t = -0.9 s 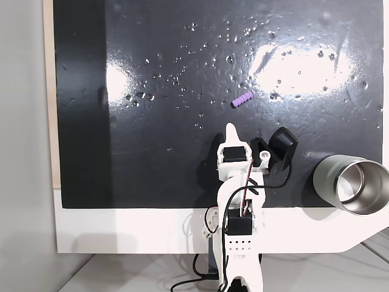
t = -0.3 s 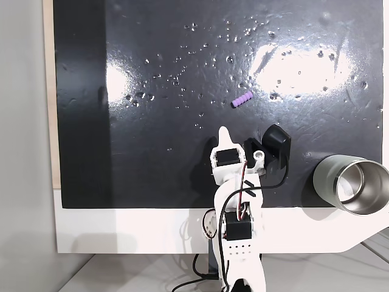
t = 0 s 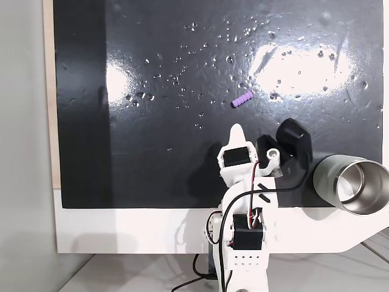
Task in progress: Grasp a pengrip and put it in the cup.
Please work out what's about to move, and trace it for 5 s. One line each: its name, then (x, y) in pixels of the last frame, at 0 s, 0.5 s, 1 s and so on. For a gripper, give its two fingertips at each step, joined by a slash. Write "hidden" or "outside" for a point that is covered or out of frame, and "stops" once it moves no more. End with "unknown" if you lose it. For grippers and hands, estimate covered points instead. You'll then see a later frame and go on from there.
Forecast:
purple pen grip: (242, 99) (242, 99) (242, 99) (242, 99) (242, 99) hidden hidden (256, 119) hidden hidden (348, 176)
gripper: (239, 125)/(239, 125) (259, 105)/(257, 98) (257, 104)/(252, 90) (255, 101)/(250, 88) (252, 104)/(248, 91) (246, 104)/(242, 96) (247, 106)/(246, 106) (271, 124)/(270, 123) (334, 170)/(333, 169) (385, 195)/(385, 194) outside/(388, 179)

